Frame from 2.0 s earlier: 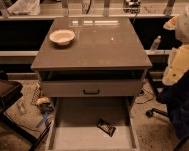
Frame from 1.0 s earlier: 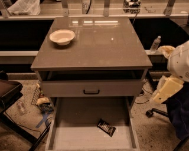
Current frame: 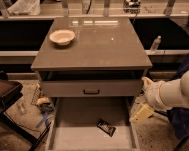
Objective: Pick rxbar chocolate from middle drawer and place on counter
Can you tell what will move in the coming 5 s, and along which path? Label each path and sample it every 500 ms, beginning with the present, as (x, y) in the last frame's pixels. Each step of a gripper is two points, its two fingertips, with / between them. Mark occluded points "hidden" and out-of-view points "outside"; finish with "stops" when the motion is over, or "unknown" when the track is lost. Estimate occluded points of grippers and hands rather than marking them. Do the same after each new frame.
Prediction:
robot gripper with yellow fingers: (131, 121)/(142, 78) (126, 123)/(139, 83) (119, 127)/(132, 90) (111, 132)/(124, 100) (103, 137)/(116, 109) (102, 137)/(115, 110) (102, 139)/(115, 112) (102, 141)/(114, 114) (98, 142)/(108, 120) (97, 138)/(106, 120) (97, 135)/(104, 122)

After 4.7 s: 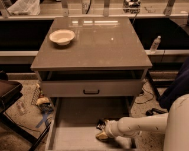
black rxbar chocolate bar: (106, 128) (106, 129) (106, 129) (107, 127) (109, 120) (113, 111) (117, 103) (117, 97) (116, 77) (116, 50) (115, 38)
robot gripper with yellow fingers: (97, 137)/(105, 120) (97, 135)/(103, 122) (98, 133)/(101, 124) (99, 131)/(102, 122) (102, 123)/(104, 114) (106, 113)/(108, 105) (109, 105)/(111, 96) (108, 98)/(110, 90) (106, 78)/(109, 70) (104, 52)/(107, 46) (104, 41)/(107, 35)

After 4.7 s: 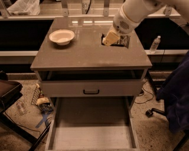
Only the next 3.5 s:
black rxbar chocolate bar: (115, 41) (115, 37) (114, 33) (113, 36) (110, 39) (110, 41) (108, 45) (107, 48)
robot gripper with yellow fingers: (104, 43)/(107, 37) (104, 39)/(107, 34) (104, 35)/(107, 30) (103, 38)/(106, 32) (102, 41)/(104, 35) (101, 42)/(104, 37) (100, 45)/(104, 37) (99, 47)/(104, 37)

